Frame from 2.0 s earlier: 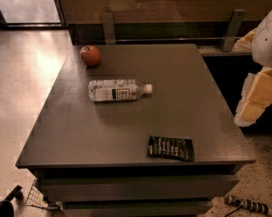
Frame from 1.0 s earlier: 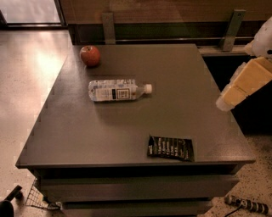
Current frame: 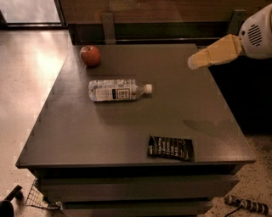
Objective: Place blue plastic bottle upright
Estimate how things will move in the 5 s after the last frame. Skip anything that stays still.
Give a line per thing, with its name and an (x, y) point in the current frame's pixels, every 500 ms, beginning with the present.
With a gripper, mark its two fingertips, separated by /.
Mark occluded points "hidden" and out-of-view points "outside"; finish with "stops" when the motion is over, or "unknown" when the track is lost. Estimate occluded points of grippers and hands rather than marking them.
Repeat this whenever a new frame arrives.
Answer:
robot gripper with yellow fingers: (190, 64)/(251, 51) (183, 55)/(248, 55) (177, 47)/(244, 59) (169, 40)/(238, 65) (158, 35)/(225, 72) (151, 29)/(213, 78) (151, 24)/(202, 81) (148, 22)/(197, 81) (142, 21)/(188, 77) (125, 27)/(173, 78) (113, 42)/(161, 89)

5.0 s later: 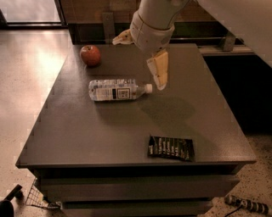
robot gripper with yellow fingers: (113, 42)/(161, 89) (113, 49)/(162, 94) (112, 47)/(164, 89) (114, 40)/(158, 88) (112, 36)/(152, 86) (105, 41)/(147, 85) (100, 52)/(142, 92) (101, 56)/(138, 98) (102, 60)/(133, 103) (107, 65)/(131, 107) (110, 72)/(128, 108)

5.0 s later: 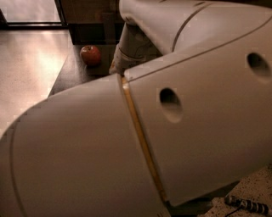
clear plastic bottle with white cap: hidden hidden hidden hidden (131, 78) (142, 63) (151, 48) (157, 39) (162, 31) (165, 30) (166, 31)
robot gripper with yellow fingers: (110, 72)/(128, 108) (116, 75)/(128, 102) (122, 78)/(129, 94) (125, 75)/(133, 91) (130, 69)/(140, 86) (140, 53)/(152, 72) (148, 37)/(162, 58) (152, 27)/(166, 48) (154, 18)/(170, 37) (157, 17)/(172, 33) (159, 19)/(172, 32)

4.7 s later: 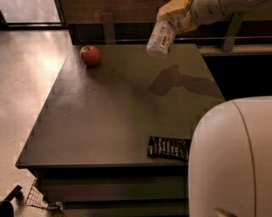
clear plastic bottle with white cap: (166, 31) (166, 31) (167, 29) (169, 25) (174, 22) (177, 24) (175, 29) (174, 35) (173, 43) (173, 50) (172, 55)
robot gripper with yellow fingers: (158, 18)/(172, 33) (159, 19)/(171, 31) (160, 18)/(171, 28) (163, 15)/(172, 23) (169, 17)/(175, 17) (172, 22)/(177, 17) (170, 28)/(175, 21) (169, 36)/(173, 27) (169, 45)/(173, 35) (168, 54)/(172, 42) (167, 60)/(171, 47)

